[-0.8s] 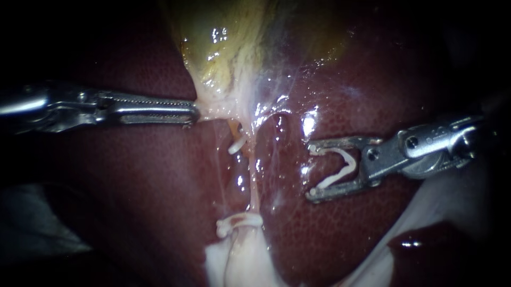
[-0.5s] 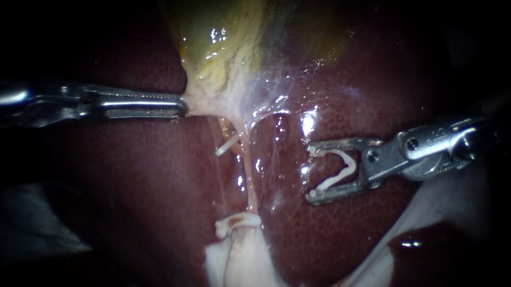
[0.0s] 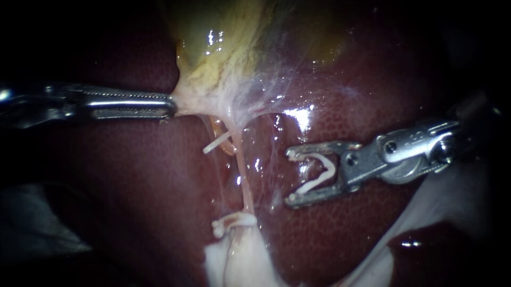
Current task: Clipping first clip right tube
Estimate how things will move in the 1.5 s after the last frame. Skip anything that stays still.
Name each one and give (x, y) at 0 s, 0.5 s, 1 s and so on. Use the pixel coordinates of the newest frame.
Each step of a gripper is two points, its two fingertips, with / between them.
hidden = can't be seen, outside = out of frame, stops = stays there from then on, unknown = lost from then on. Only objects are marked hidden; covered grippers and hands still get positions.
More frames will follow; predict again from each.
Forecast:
white surgical clip: (313, 174) (266, 188) (245, 203) (242, 213)
right gripper: (287, 152)/(287, 203) (243, 172)/(239, 216) (222, 189)/(221, 227) (216, 201)/(219, 236)

